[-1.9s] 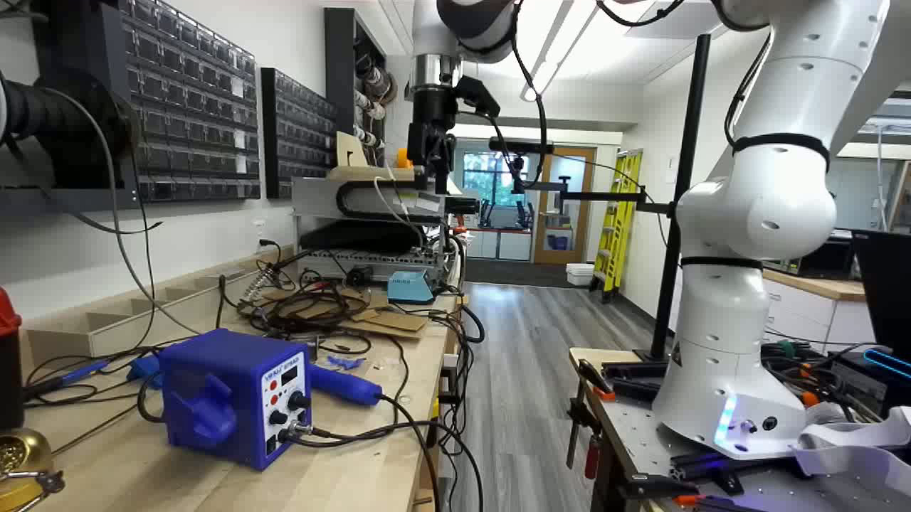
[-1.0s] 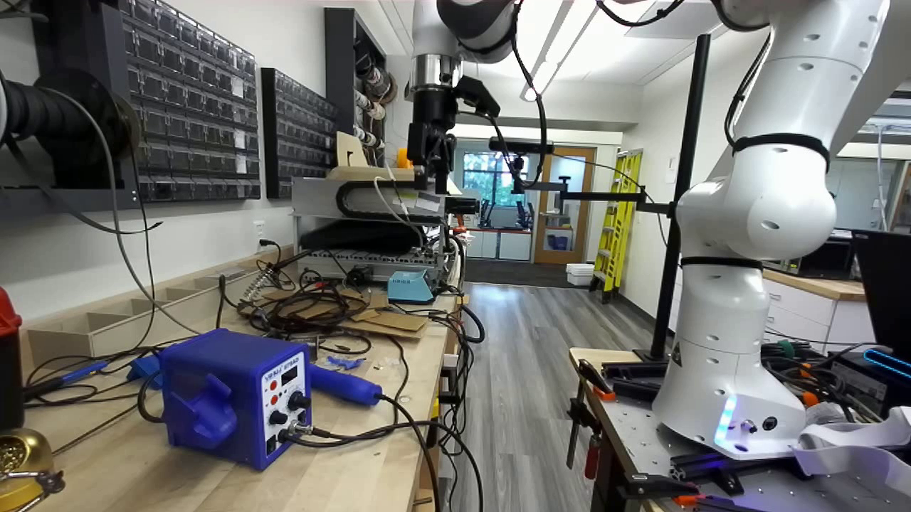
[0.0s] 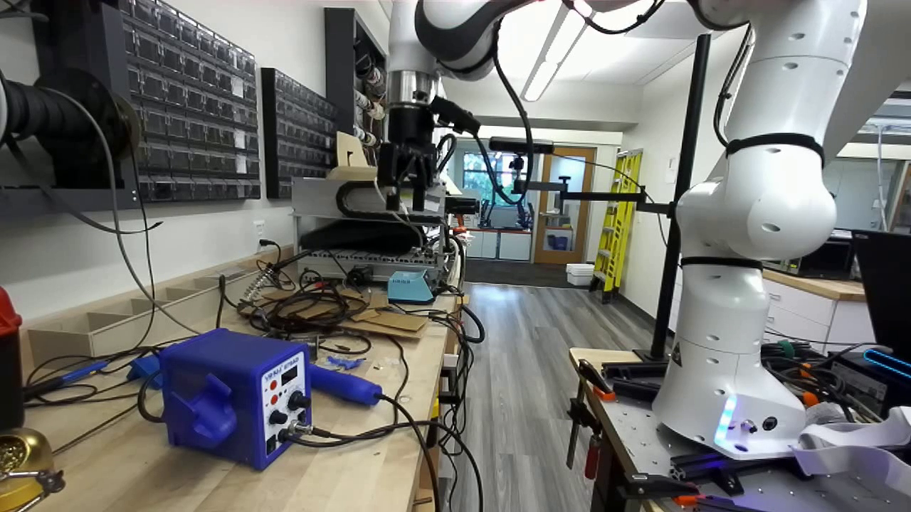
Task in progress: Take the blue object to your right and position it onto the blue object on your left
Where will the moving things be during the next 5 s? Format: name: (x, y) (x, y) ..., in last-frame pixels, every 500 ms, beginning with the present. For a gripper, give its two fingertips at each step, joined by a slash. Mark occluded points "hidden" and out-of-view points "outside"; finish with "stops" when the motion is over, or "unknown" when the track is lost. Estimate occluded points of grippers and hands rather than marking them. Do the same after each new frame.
gripper: (417, 210)/(394, 210) (384, 247)/(352, 252) (366, 270)/(331, 279) (364, 271)/(329, 281) (364, 290)/(330, 303) (362, 305)/(328, 320) (354, 326)/(320, 343) (350, 344)/(317, 364) (356, 355)/(323, 377) (359, 366)/(327, 389) (352, 374)/(323, 394)

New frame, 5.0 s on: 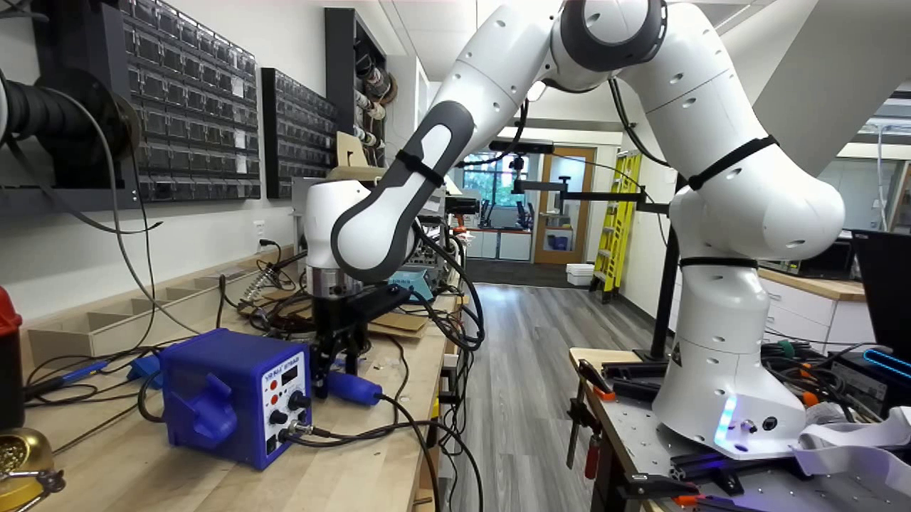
blue hot air gun: (326, 380) (325, 381) (325, 378) (326, 375) (326, 375) (326, 375) (324, 373) (323, 371) (313, 356) (296, 331) (279, 306)
gripper: (352, 374)/(323, 394) (331, 376)/(317, 384) (337, 371)/(323, 378) (347, 366)/(318, 381) (349, 367)/(316, 386) (352, 370)/(321, 389) (345, 380)/(329, 390) (343, 379)/(329, 387) (334, 360)/(320, 368) (320, 339)/(305, 345) (295, 309)/(280, 314)

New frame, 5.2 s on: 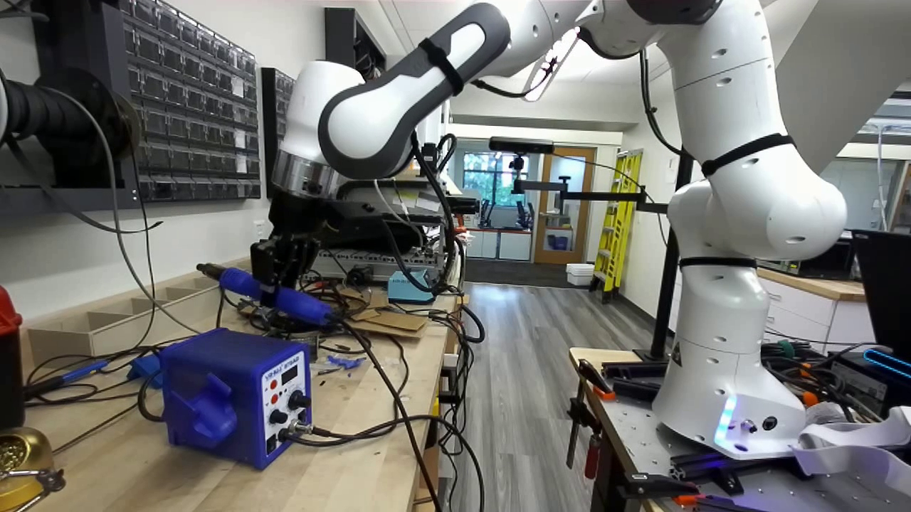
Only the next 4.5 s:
blue hot air gun: (272, 296) (247, 290) (234, 297) (227, 309) (225, 330) (222, 350) (221, 371) (212, 384) (219, 414) (221, 418)
gripper: (284, 298)/(269, 304) (262, 290)/(246, 297) (249, 301)/(232, 309) (247, 314)/(229, 323) (249, 333)/(229, 344) (243, 355)/(221, 367) (244, 374)/(219, 387) (228, 387)/(201, 400) (231, 382)/(188, 402) (232, 372)/(163, 399)

